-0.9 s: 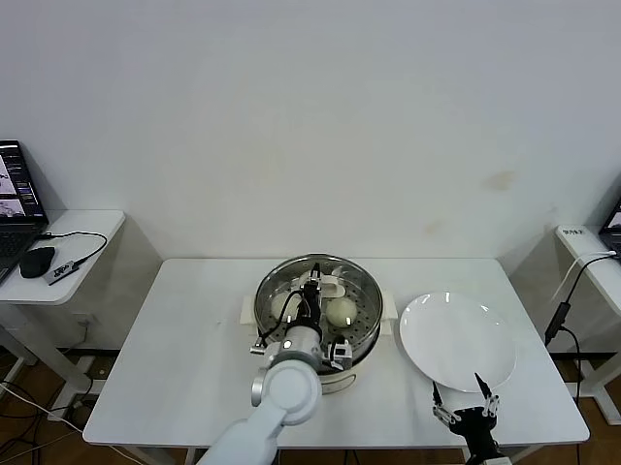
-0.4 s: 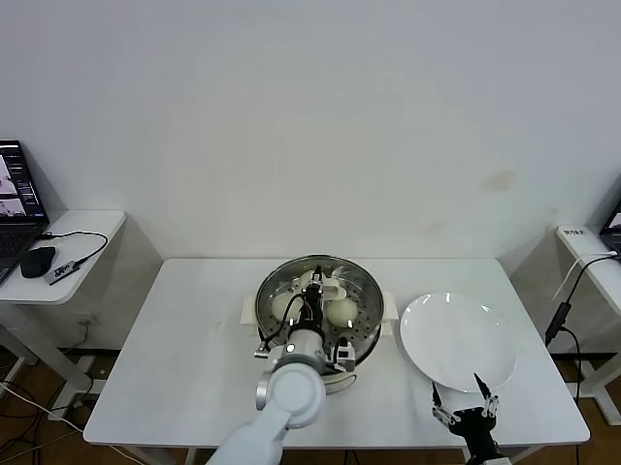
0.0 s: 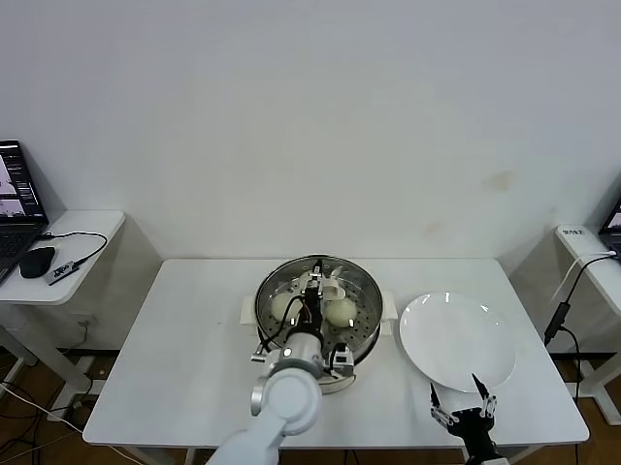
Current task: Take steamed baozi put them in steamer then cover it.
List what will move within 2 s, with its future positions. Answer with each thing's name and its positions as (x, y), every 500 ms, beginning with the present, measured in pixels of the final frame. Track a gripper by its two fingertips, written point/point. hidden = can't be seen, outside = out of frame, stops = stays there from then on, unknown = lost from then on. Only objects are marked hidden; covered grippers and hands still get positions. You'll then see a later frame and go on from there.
robot's left gripper: (321, 260)/(323, 275) (306, 263)/(313, 293) (239, 280)/(274, 307) (172, 351)/(221, 356) (159, 397)/(206, 392)
robot's right gripper: (473, 374)/(433, 381) (472, 376)/(432, 384) (468, 377)/(428, 385) (469, 385)/(428, 394) (461, 401)/(420, 410)

